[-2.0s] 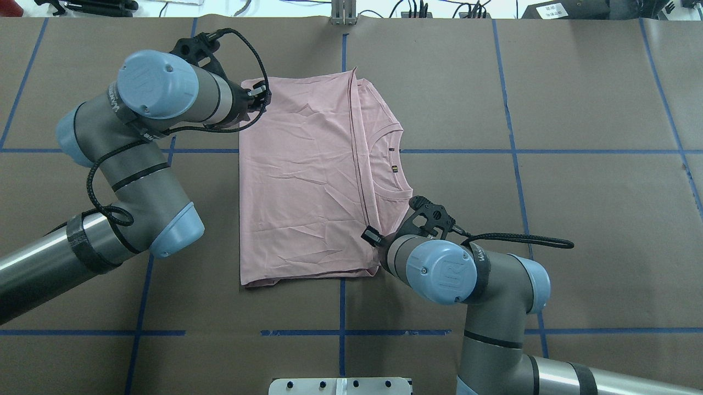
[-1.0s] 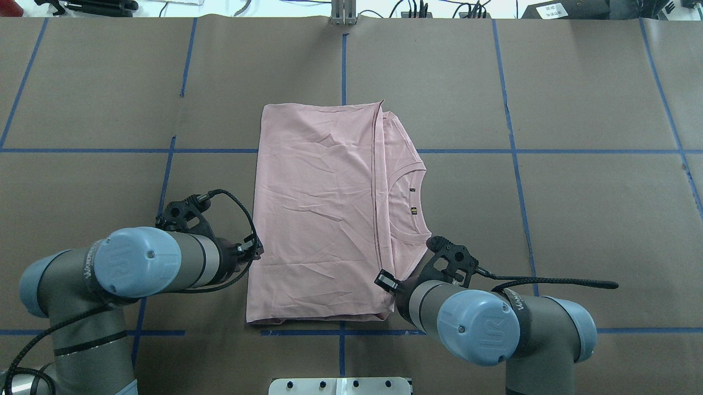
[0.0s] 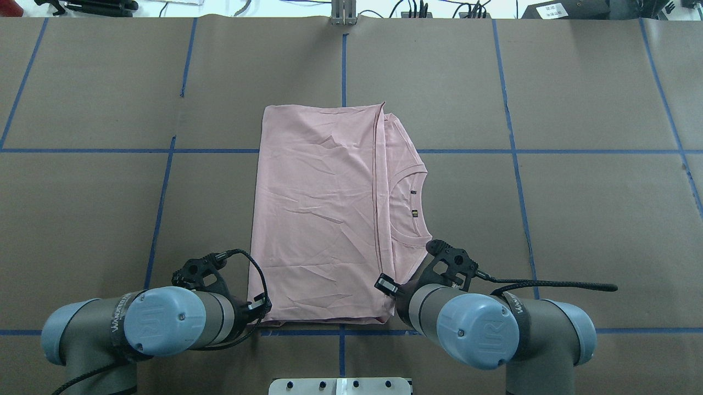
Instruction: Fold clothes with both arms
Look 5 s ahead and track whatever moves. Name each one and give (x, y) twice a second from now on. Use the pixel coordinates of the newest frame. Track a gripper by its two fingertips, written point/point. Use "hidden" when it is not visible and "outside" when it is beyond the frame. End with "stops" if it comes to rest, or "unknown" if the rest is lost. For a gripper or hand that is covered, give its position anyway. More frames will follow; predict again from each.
pink T-shirt: (336, 215) (336, 215) (340, 220) (346, 228) (350, 229) (348, 214) (347, 199) (345, 188) stops
robot's left gripper: (245, 320)/(263, 310) (245, 328)/(261, 320) (255, 324)/(255, 324) (262, 326)/(262, 326) (285, 269)/(286, 269) (273, 177)/(274, 177) (271, 161)/(271, 160) (256, 134)/(257, 133) (229, 114)/(252, 103) (173, 115)/(205, 104) outside/(24, 91)
robot's right gripper: (392, 291)/(394, 292) (391, 291)/(393, 292) (392, 291)/(393, 292) (403, 298)/(405, 299) (408, 245)/(410, 247) (388, 159)/(390, 161) (388, 142)/(389, 144) (396, 132)/(398, 134) (399, 86)/(424, 109) (487, 63)/(520, 81) (668, 28)/outside

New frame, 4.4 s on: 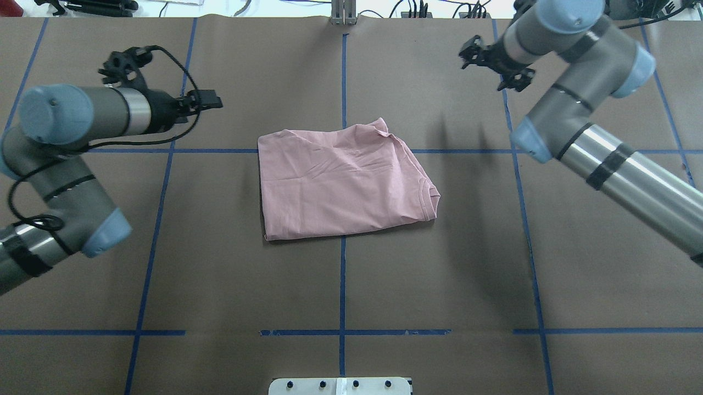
robot's left gripper: (189, 116)/(220, 102) (18, 86)/(55, 92) outside outside outside outside outside outside outside outside outside
robot's right gripper: (466, 67)/(498, 86) (643, 31)/(682, 38) outside outside outside outside outside outside outside outside outside

